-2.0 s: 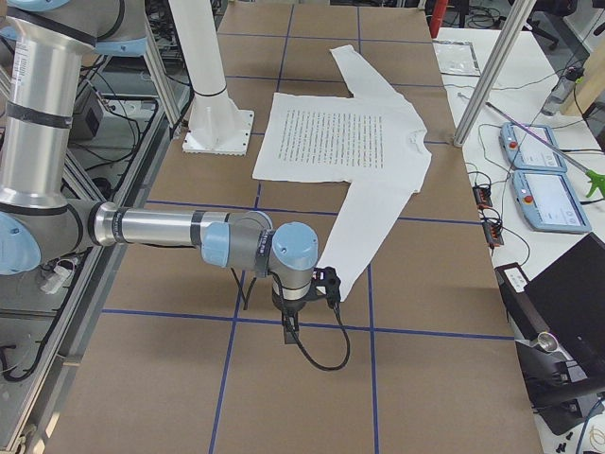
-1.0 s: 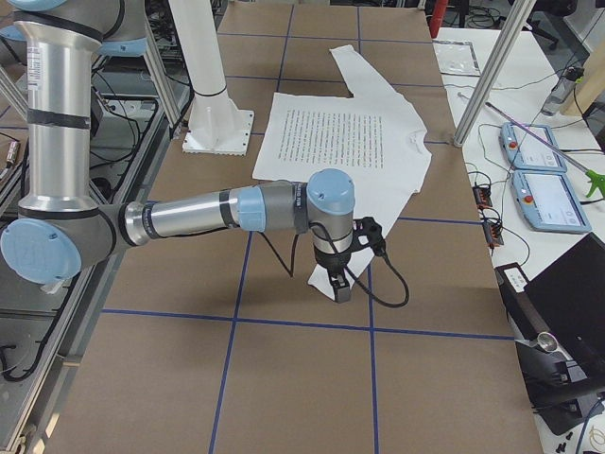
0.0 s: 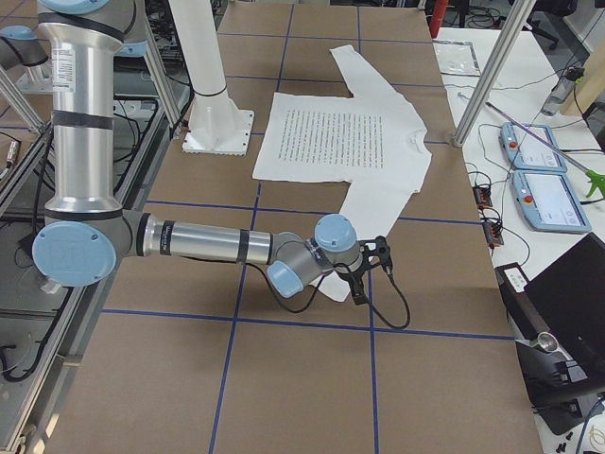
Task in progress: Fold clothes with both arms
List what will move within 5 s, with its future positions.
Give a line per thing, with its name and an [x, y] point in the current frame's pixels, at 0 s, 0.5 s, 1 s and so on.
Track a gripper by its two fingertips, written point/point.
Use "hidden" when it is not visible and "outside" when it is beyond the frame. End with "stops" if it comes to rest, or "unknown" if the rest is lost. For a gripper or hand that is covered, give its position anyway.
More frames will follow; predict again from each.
white long-sleeve shirt: [351, 151] [351, 151] [351, 151] [351, 151] [351, 151] [351, 149] [352, 147] [352, 144] [351, 139] [350, 135] [349, 134]
robot's right gripper: [355, 269]/[362, 297] [354, 274]/[359, 299] [343, 278]/[348, 302] [338, 283]/[341, 304] [338, 292]/[339, 296] [341, 282]/[341, 282] [357, 241]/[357, 241] [388, 164]/[388, 164] [386, 105]/[386, 106] [384, 71]/[384, 71] [376, 77]/[376, 77]

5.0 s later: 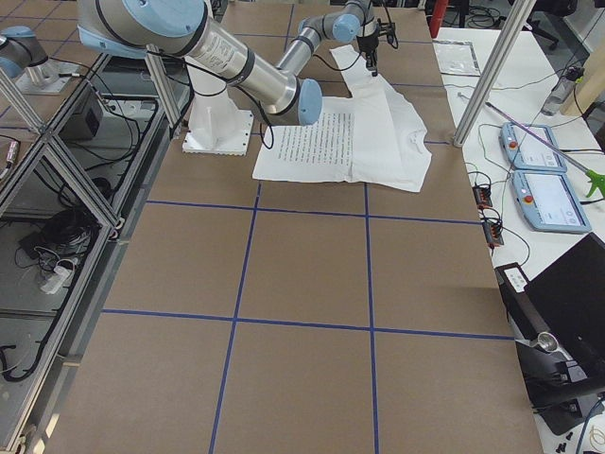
robot's left gripper: outside outside outside outside outside/[343, 7] [348, 23]/[337, 30] [341, 42]/[329, 49] [338, 47]/[327, 54] [335, 51]/[329, 55] [333, 53]/[333, 53] [352, 37]/[351, 38]
robot's right gripper: [375, 76]/[375, 77] [377, 71]/[376, 74] [386, 63]/[383, 75] [409, 84]/[407, 99] [412, 135]/[417, 154] [394, 198]/[407, 223] [365, 224]/[377, 251] [361, 227]/[372, 255] stops

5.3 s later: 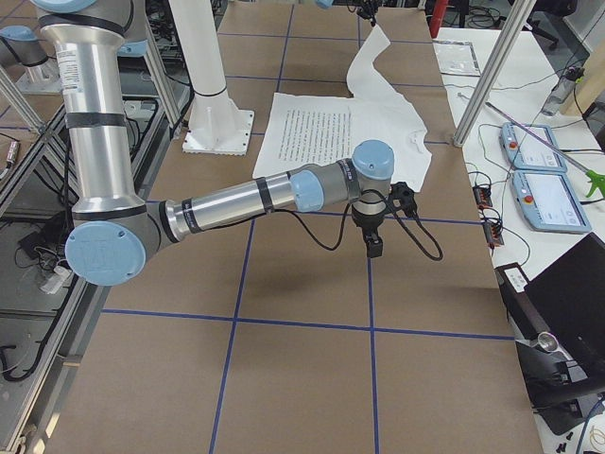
robot's left gripper: [375, 28]/[374, 28] [401, 31]/[400, 31] [387, 76]/[387, 77] [360, 123]/[360, 123] [348, 134]/[343, 137] [362, 110]/[348, 119] [357, 79]/[343, 87] [334, 55]/[323, 62] [305, 65]/[298, 70] [286, 85]/[282, 90] [282, 90]/[279, 96]
robot's right gripper: [360, 227]/[371, 254] [359, 228]/[369, 256] [357, 232]/[366, 261] [356, 236]/[364, 265] [356, 235]/[365, 264] [359, 211]/[368, 238] [346, 169]/[350, 193] [307, 146]/[306, 167] [276, 150]/[273, 170] [272, 152]/[268, 172] [271, 151]/[268, 171]

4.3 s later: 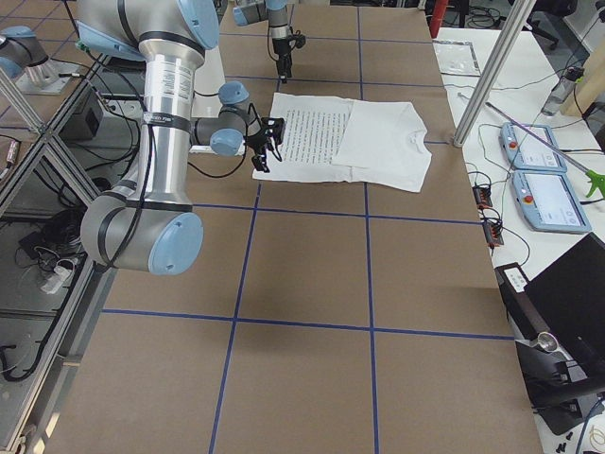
robot's left gripper: [290, 79]/[285, 85] [284, 89]/[280, 95] [280, 93]/[278, 97] [278, 95]/[277, 98] [277, 96]/[275, 100] [273, 99]/[273, 99] stops
robot's right gripper: [272, 152]/[268, 172] [271, 151]/[268, 172] [271, 151]/[268, 172] [271, 152]/[267, 172] [271, 152]/[267, 172] [270, 152]/[267, 172] [266, 151]/[260, 170] [266, 157]/[260, 170] [265, 162]/[258, 174] [264, 165]/[257, 177] [262, 168]/[258, 176]

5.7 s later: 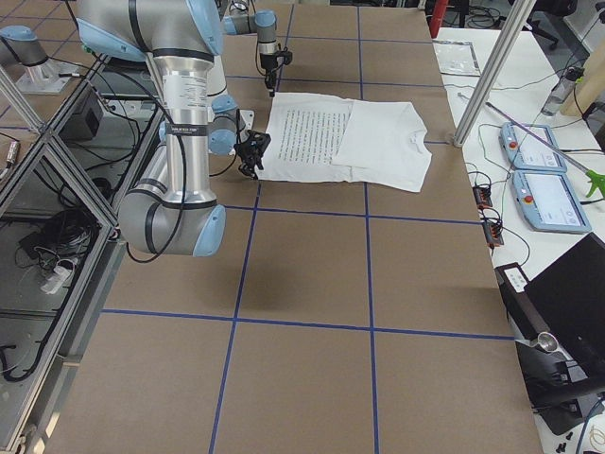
robot's left gripper: [273, 99]/[272, 99] [273, 98]/[273, 99] [269, 85]/[269, 86] [266, 48]/[266, 48] [302, 47]/[302, 47] [341, 50]/[341, 50] [369, 78]/[368, 78] [382, 95]/[381, 95] [382, 96]/[382, 96] [377, 87]/[373, 95] [345, 91]/[338, 99]
robot's right gripper: [262, 170]/[256, 180] [259, 174]/[259, 175] [255, 155]/[255, 156] [250, 125]/[250, 125] [280, 113]/[280, 113] [327, 120]/[327, 121] [372, 140]/[372, 141] [389, 163]/[389, 164] [389, 170]/[389, 170] [390, 168]/[387, 179] [388, 168]/[385, 185]

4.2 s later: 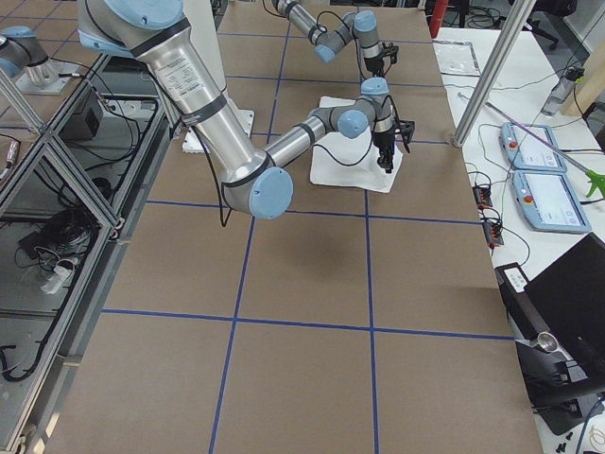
white long-sleeve shirt: [355, 146] [355, 146] [355, 146] [355, 146] [354, 144] [353, 141] [351, 138] [361, 123] [373, 109] [379, 111] [382, 112]
robot's left gripper: [382, 94]/[381, 97] [366, 85]/[360, 94] [336, 95]/[330, 103] [330, 98]/[325, 106] [328, 102]/[325, 107] [325, 106]/[324, 108] [325, 98]/[325, 98] [361, 73]/[361, 73] [402, 75]/[402, 76] [414, 74]/[413, 76] [407, 63]/[401, 75]
robot's right gripper: [390, 170]/[389, 173] [389, 168]/[385, 183] [388, 168]/[385, 184] [388, 167]/[385, 184] [388, 166]/[384, 183] [388, 165]/[385, 182] [388, 165]/[385, 182] [384, 160]/[381, 177] [377, 150]/[373, 167] [372, 135]/[368, 152] [374, 118]/[367, 134]

